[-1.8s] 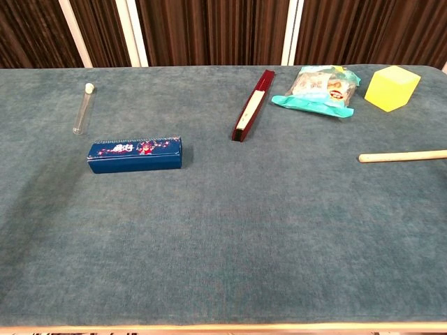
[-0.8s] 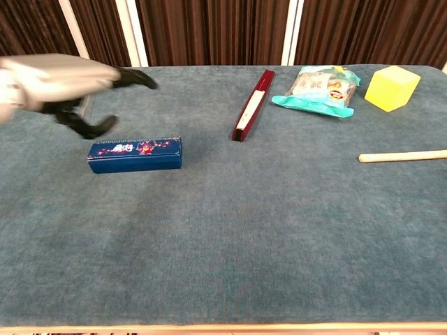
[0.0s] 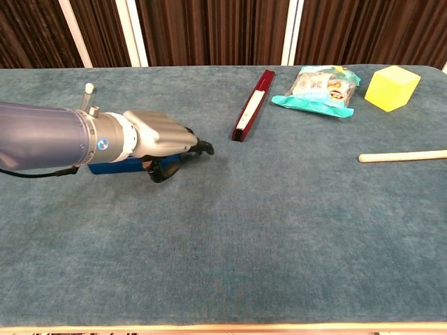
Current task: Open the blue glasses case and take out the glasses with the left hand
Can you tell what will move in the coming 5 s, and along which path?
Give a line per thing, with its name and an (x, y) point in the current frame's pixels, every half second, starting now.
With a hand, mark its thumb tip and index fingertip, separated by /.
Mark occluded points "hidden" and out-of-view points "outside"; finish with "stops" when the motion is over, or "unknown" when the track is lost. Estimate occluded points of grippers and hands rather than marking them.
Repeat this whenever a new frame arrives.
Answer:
blue glasses case: (135, 156) (90, 169) (76, 172) (72, 172) (74, 171) (77, 168) stops
left robot hand: (178, 165)/(212, 153) (126, 170)/(163, 157) (87, 186)/(135, 142) (62, 190)/(109, 126) (55, 178)/(88, 120) (53, 172)/(86, 118) (48, 166)/(90, 114) (44, 164)/(92, 117) (39, 166)/(89, 121) (37, 169)/(87, 124) (41, 168)/(87, 127)

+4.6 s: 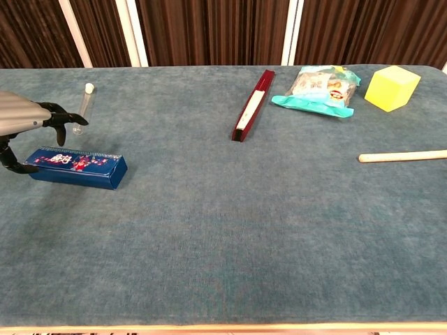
blue glasses case: (77, 168) (78, 167) (81, 166) (85, 164) (88, 160) (90, 156) (92, 154) (92, 154) (91, 155) (83, 174) (83, 204)
wire-framed glasses: hidden hidden hidden hidden hidden (91, 167) (91, 167) (91, 167) (89, 167) (88, 178) (100, 192)
glass test tube with white stopper: (84, 109) (84, 109) (84, 109) (84, 109) (84, 109) (84, 109) (84, 109) (84, 109) (83, 109) (78, 110) (75, 110)
left robot hand: (38, 170)/(87, 124) (42, 167)/(87, 128) (46, 165)/(89, 129) (54, 161)/(94, 127) (64, 145)/(98, 119) (72, 130)/(100, 101) (56, 139)/(86, 95) (27, 171)/(66, 124) (25, 193)/(60, 156) (23, 219)/(60, 187) (68, 230)/(110, 193)

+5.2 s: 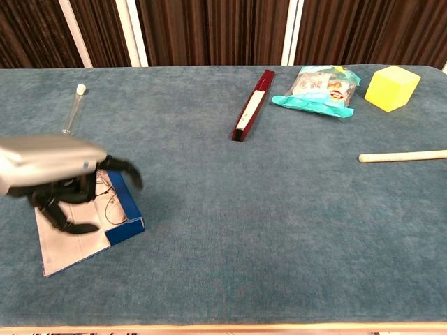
blue glasses case: (85, 216) (85, 216) (83, 218) (77, 225) (82, 225) (84, 225) (84, 225) (83, 227) (83, 228) (74, 225) (77, 181)
wire-framed glasses: (108, 198) (108, 198) (102, 199) (85, 201) (81, 202) (81, 202) (81, 203) (82, 204) (82, 204) (78, 200) (80, 159)
left robot hand: (98, 228)/(140, 187) (97, 196)/(135, 156) (71, 196)/(104, 163) (22, 208)/(55, 180) (33, 186)/(57, 161) (64, 188)/(78, 168) (74, 192)/(83, 178) (76, 193)/(84, 180) (78, 194)/(85, 181) (77, 188)/(84, 177) (80, 147)/(87, 137)

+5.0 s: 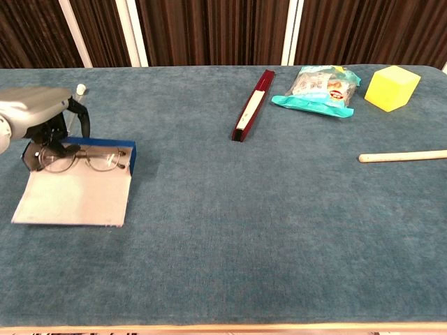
blue glasses case: (77, 181) (78, 157) (71, 166) (74, 158) (89, 153) (91, 162) (95, 166) stops
wire-framed glasses: (80, 159) (85, 147) (75, 167) (78, 159) (96, 199) stops
left robot hand: (80, 147)/(87, 137) (81, 125)/(89, 115) (73, 136)/(80, 127) (80, 126)/(87, 117) (92, 122)/(99, 112) (85, 131)/(91, 117) (79, 144)/(85, 123) (86, 186)/(91, 171) (91, 194)/(93, 181) (97, 196)/(98, 185) (100, 192)/(99, 188)

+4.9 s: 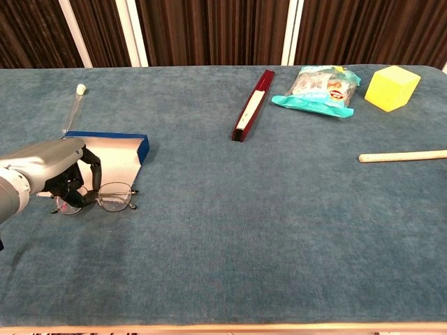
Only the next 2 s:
wire-framed glasses: (94, 199) (109, 190) (168, 180) (205, 186) (205, 186)
left robot hand: (97, 194)/(96, 190) (110, 185)/(110, 181) (166, 177)/(166, 173) (197, 186)/(200, 162) (138, 159)/(152, 118)

